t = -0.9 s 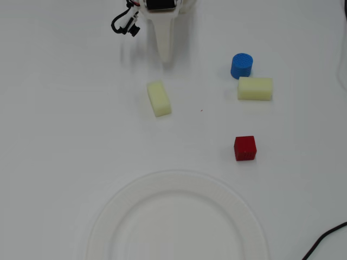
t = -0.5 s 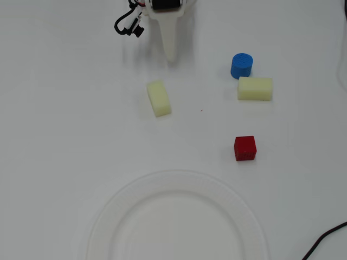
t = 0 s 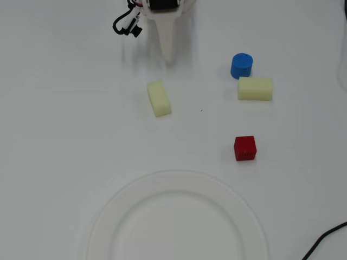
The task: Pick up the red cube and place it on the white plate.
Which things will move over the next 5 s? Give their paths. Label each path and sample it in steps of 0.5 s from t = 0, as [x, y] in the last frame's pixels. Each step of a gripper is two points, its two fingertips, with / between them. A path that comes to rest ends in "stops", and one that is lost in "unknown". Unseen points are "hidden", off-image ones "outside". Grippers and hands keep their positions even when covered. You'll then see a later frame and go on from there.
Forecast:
red cube: [245, 148] [245, 148] [245, 148] [245, 148] [245, 148] [245, 151] [245, 155] [223, 156] [195, 155] [168, 155] [180, 205]
white robot gripper: [168, 61]/[168, 59] [205, 89]/[197, 74] [243, 116]/[225, 89] [257, 158]/[237, 123] [241, 163]/[237, 135] [240, 170]/[239, 142] [243, 179]/[241, 149] [220, 179]/[220, 153] [190, 177]/[192, 157] [159, 174]/[165, 160] [166, 215]/[169, 193]

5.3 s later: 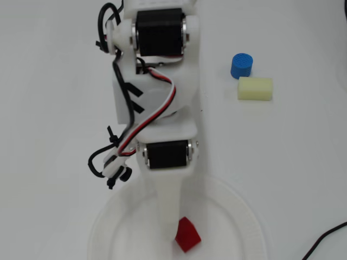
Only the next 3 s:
red cube: [187, 235] [194, 253] stops
white robot gripper: [170, 239]/[171, 213] [168, 173]/[168, 157] [163, 66]/[164, 60] [150, 24]/[154, 23] [152, 46]/[154, 44] [161, 60]/[162, 57] [161, 62]/[162, 60]

